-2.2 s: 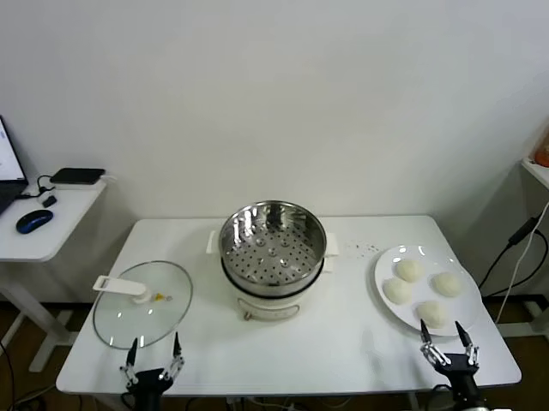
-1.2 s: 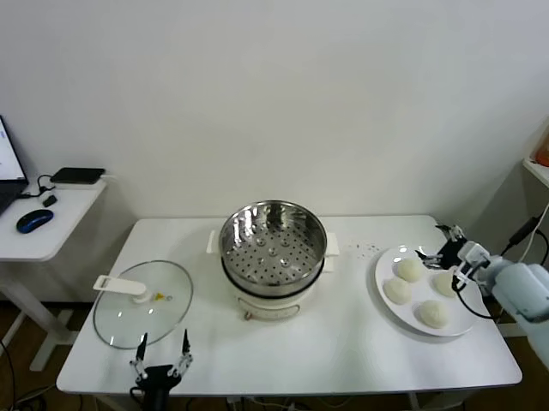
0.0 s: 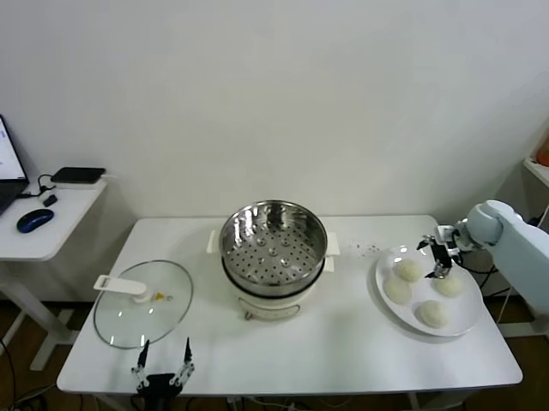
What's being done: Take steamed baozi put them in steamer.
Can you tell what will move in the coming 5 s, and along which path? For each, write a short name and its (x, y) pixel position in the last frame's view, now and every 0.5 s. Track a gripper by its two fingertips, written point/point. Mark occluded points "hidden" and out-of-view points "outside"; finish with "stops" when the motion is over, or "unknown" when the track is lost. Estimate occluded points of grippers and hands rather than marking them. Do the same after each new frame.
white baozi: (409, 270) (409, 270) (409, 270) (409, 269) (395, 254) (358, 222) (306, 216) (282, 219) (274, 224) stops
robot's right gripper: (418, 249)/(426, 277) (414, 254)/(422, 280) (409, 253)/(416, 278) (409, 259)/(414, 278) (402, 240)/(409, 259) (339, 206)/(354, 224) (291, 204)/(310, 217) (269, 214)/(288, 225) (264, 216)/(283, 228) (261, 206)/(285, 224) (279, 200)/(304, 220)

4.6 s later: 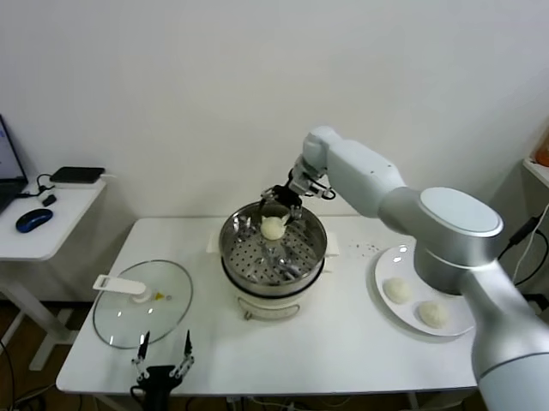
white baozi: (397, 290) (397, 290) (397, 290) (397, 290) (396, 290) (395, 289) (396, 288) (389, 266) (342, 235) (290, 213) (261, 230)
robot's right gripper: (262, 205)/(286, 222) (287, 202)/(312, 224) (353, 223)/(368, 251) (390, 258)/(401, 285) (400, 269)/(408, 296) (399, 277)/(405, 299) (401, 275)/(407, 296) (392, 252)/(399, 274) (350, 203)/(357, 227) (285, 200)/(290, 223) (260, 216)/(264, 239)

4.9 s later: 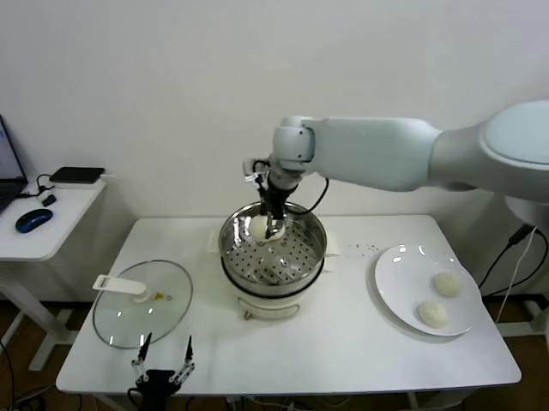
white baozi: (262, 228) (254, 241) (250, 248) stops
white baozi: (433, 313) (433, 313) (433, 313) (433, 313) (433, 313) (433, 313) (433, 313) (431, 313) (396, 284) (360, 256) (328, 235)
robot's right gripper: (263, 214)/(268, 237) (252, 229)/(256, 250) (257, 220)/(261, 248) (336, 199)/(348, 227) (412, 240)/(426, 269) (424, 277)/(440, 306) (431, 291)/(446, 320) (431, 298)/(443, 321) (424, 289)/(436, 308) (383, 239)/(402, 258) (310, 221)/(333, 235)

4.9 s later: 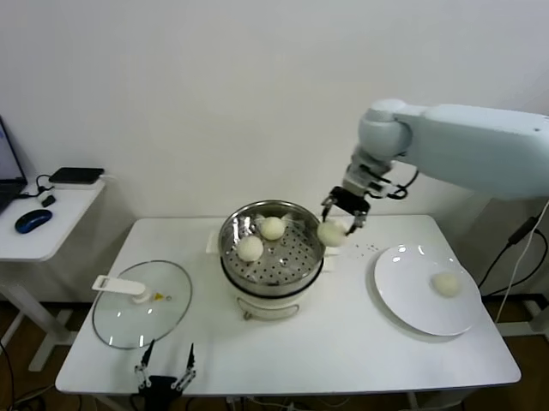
white baozi: (332, 233) (311, 244) (289, 255) (268, 266) stops
white baozi: (447, 284) (447, 284) (447, 284) (447, 284) (447, 284) (447, 284) (447, 284) (447, 284) (447, 283) (419, 244) (355, 227)
robot's right gripper: (325, 220)/(348, 235) (270, 242)/(294, 253) (258, 256)/(282, 266) (267, 235)/(296, 252) (366, 219)/(392, 241) (422, 244)/(443, 269) (444, 261)/(462, 287) (447, 268)/(463, 294) (448, 270)/(459, 289) (422, 236)/(432, 255) (357, 201)/(363, 222)

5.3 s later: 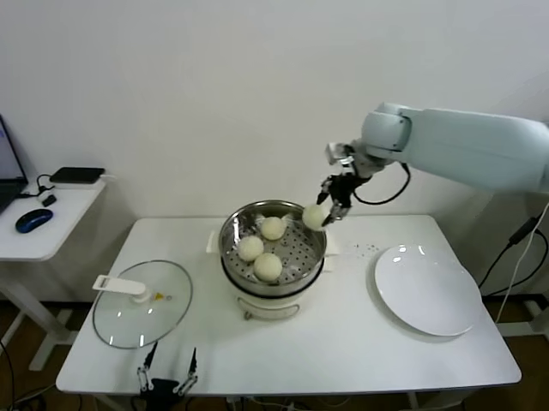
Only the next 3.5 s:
white baozi: (316, 218) (301, 240) (296, 248) stops
robot's right gripper: (323, 202)/(329, 223) (305, 225)/(310, 245) (298, 228)/(303, 253) (302, 205)/(304, 233) (313, 190)/(300, 217) (352, 190)/(325, 210) (403, 288)/(370, 295) (422, 317)/(386, 319)

